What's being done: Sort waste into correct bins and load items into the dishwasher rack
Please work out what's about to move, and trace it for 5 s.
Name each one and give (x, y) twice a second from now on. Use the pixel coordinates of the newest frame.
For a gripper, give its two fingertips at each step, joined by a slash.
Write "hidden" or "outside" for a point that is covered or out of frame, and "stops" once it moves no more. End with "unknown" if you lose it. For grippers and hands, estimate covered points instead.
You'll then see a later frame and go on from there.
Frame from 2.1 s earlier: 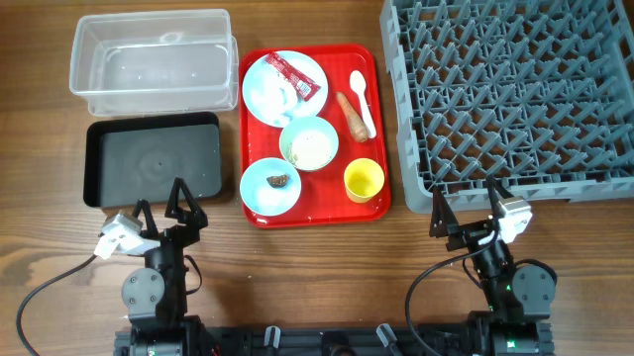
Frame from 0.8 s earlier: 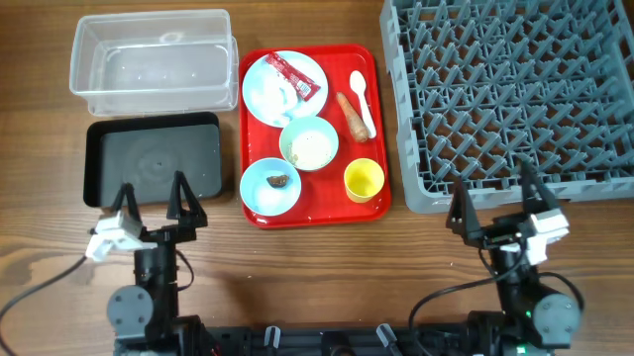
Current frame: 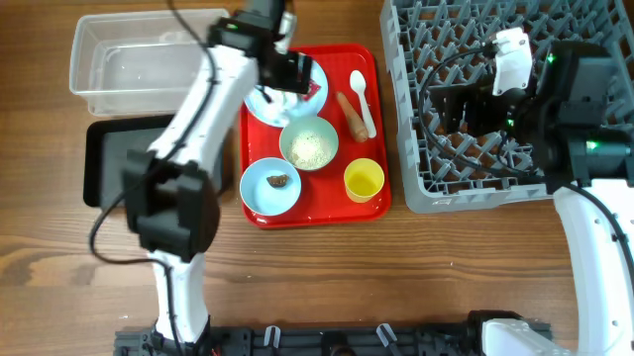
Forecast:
red wrapper: (293, 76) (293, 76) hidden hidden (164, 66) stops
crumpled white napkin: (280, 97) (280, 97) (280, 97) hidden (186, 81) stops
pale green bowl: (308, 143) (308, 143) (308, 143) (308, 143) (308, 143) (308, 143) (308, 143) (308, 142) (238, 148) (179, 142) (160, 126)
white rice: (310, 149) (310, 149) (310, 149) (310, 149) (310, 149) (310, 149) (310, 149) (310, 148) (235, 154) (174, 164) (155, 173)
robot's left gripper: (256, 71)/(302, 78) (269, 86)/(310, 76) (284, 102)/(284, 102) (147, 31)/(147, 31) (150, 46)/(196, 28) (293, 106)/(330, 117) (331, 134)/(345, 140) (332, 152)/(333, 152) (287, 110)/(287, 110) (158, 133)/(158, 133) (140, 109)/(140, 109)
robot's right gripper: (432, 94)/(481, 80) (431, 97)/(480, 88) (426, 98)/(472, 95) (426, 97)/(471, 95) (426, 96)/(472, 94) (426, 96)/(472, 94) (426, 98)/(471, 96) (426, 97)/(472, 95) (427, 89)/(473, 86) (427, 85)/(473, 83) (427, 83)/(474, 80)

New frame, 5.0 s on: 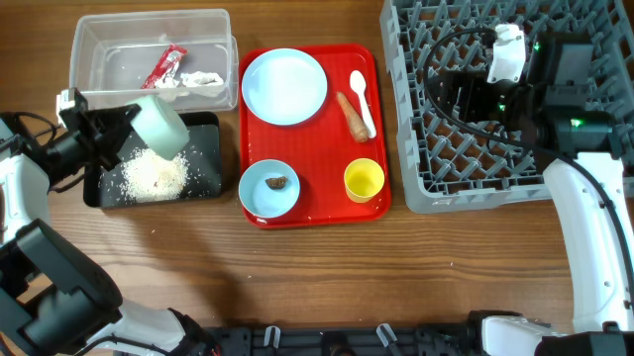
pale green bowl: (160, 126) (206, 64) (274, 76) (286, 83) stops
light blue bowl: (269, 189) (269, 189) (269, 189) (269, 189) (274, 188) (238, 165) (190, 137) (164, 114) (218, 114) (270, 139) (280, 144)
brown food scrap: (276, 183) (276, 183) (276, 183) (276, 183) hidden hidden hidden hidden (155, 155) stops
robot's left gripper: (140, 109)/(140, 109) (207, 51)/(207, 51) (303, 86)/(303, 86) (275, 105)/(309, 118) (293, 188)/(319, 193) (298, 149)/(298, 149) (179, 122)/(179, 122) (139, 102)/(139, 102) (258, 103)/(258, 103) (306, 153)/(311, 154) (310, 121)/(343, 128)
robot's right gripper: (427, 83)/(474, 80) (428, 83)/(474, 80) (427, 87)/(473, 85) (426, 94)/(472, 93) stops

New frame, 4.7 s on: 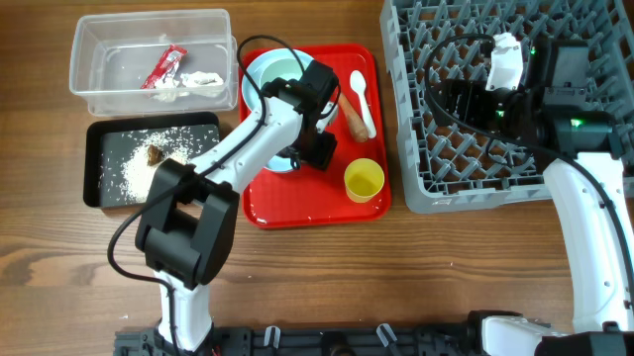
light blue bowl: (280, 144) (280, 144) (280, 144) (280, 144) (280, 144) (280, 144) (280, 144) (280, 144) (280, 144) (280, 144) (287, 118)
yellow cup: (364, 180) (364, 180) (355, 140) (338, 83) (333, 63) (377, 72) (439, 98) (438, 133) (438, 167) (438, 174) (438, 174)
robot's left gripper: (299, 155)/(325, 165) (333, 141)/(363, 152) (345, 166)/(345, 166) (312, 62)/(312, 62) (328, 69)/(328, 69) (328, 71)/(328, 67) (291, 84)/(310, 83) (276, 88)/(300, 88) (275, 88)/(300, 88) (180, 87)/(210, 71) (171, 95)/(213, 72)
robot's right gripper: (426, 95)/(472, 95) (426, 95)/(472, 95) (426, 95)/(471, 95) (369, 66)/(388, 48) (331, 76)/(336, 56) (378, 62)/(385, 54) (457, 112)/(486, 123) (434, 161)/(465, 170) (430, 130)/(476, 144) (298, 131)/(327, 132) (305, 137)/(305, 137)

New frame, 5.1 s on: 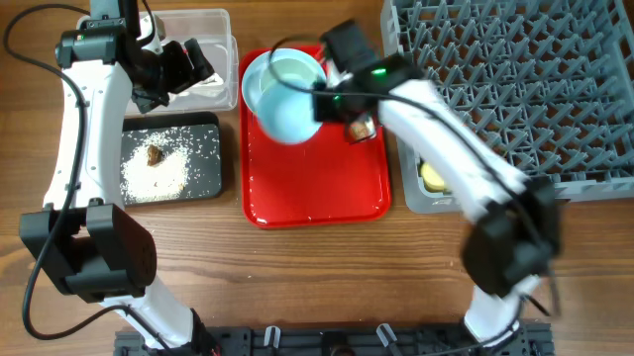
pale green bowl: (288, 84) (288, 84) (288, 84) (288, 84) (288, 84) (283, 88) (316, 44) (384, 51) (452, 58) (447, 78) (432, 103)
light blue bowl: (289, 112) (412, 35) (449, 14) (427, 32) (418, 39) (418, 39) (418, 39) (418, 39) (418, 39) (418, 39) hidden
robot's right gripper: (330, 102)/(330, 102) outside (461, 1)/(462, 1) (396, 27)/(435, 14) (294, 64)/(335, 70) (309, 91)/(311, 91) (350, 41)/(351, 41) (524, 48)/(524, 48) (480, 44)/(481, 44) (421, 80)/(428, 68) (332, 43)/(383, 15)

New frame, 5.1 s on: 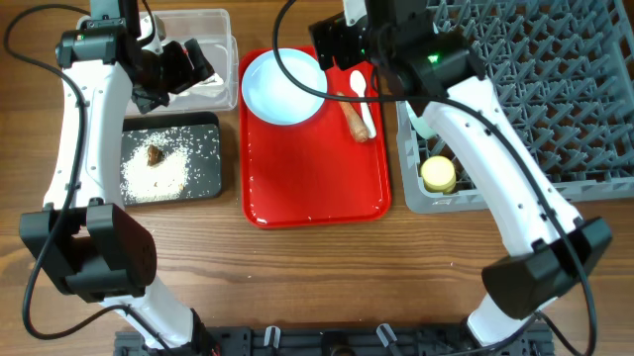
light blue plate: (284, 86) (284, 86) (283, 95) (311, 95) (445, 30) (482, 58) stops
carrot: (353, 118) (353, 118) (353, 118) (353, 118) (353, 118) (353, 118) (353, 118) (353, 118) (353, 118) (243, 133) (133, 147)
robot's left gripper: (171, 95)/(213, 72) (171, 95)/(213, 72) (171, 95)/(213, 72) (171, 95)/(213, 72) (171, 95)/(213, 72) (171, 95)/(213, 72) (171, 91)/(212, 66) (320, 94)/(368, 85) (335, 126)/(366, 118) (320, 126)/(327, 124) (129, 151)/(132, 143)
robot's right gripper: (312, 32)/(361, 9) (307, 73)/(333, 77) (304, 112)/(314, 116) (331, 117)/(331, 117) outside (499, 22)/(513, 9) (437, 28)/(496, 23) (516, 31)/(575, 49) (514, 37)/(573, 55) stops

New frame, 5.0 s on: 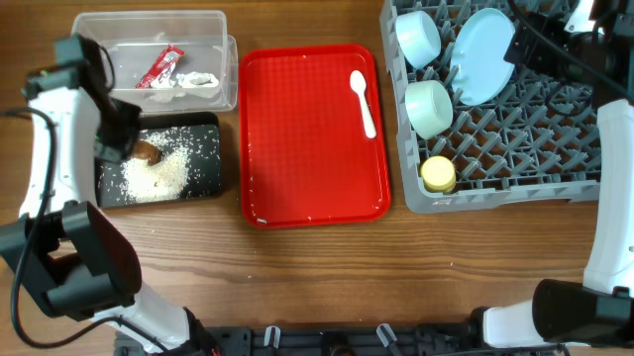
carrot: (133, 147) (148, 171) (151, 176) stops
white plastic spoon: (363, 103) (363, 103) (363, 103) (363, 103) (361, 103) (343, 116) (318, 145) (318, 145) (372, 129) (426, 113) (479, 97)
robot's left gripper: (129, 151)/(132, 143) (155, 185)/(160, 172) (152, 136)/(190, 112) (306, 73)/(350, 72) (337, 76)/(374, 79) (321, 96)/(351, 109) (250, 123)/(292, 131) (163, 76)/(211, 55) stops
robot's right gripper: (514, 39)/(573, 57) (472, 23)/(528, 36) (432, 21)/(487, 27) (431, 32)/(485, 39) (431, 36)/(485, 43) (431, 38)/(485, 44) (419, 40)/(472, 46) (306, 130)/(328, 136) (304, 135)/(317, 147) (292, 143)/(293, 143) (487, 83)/(488, 84)

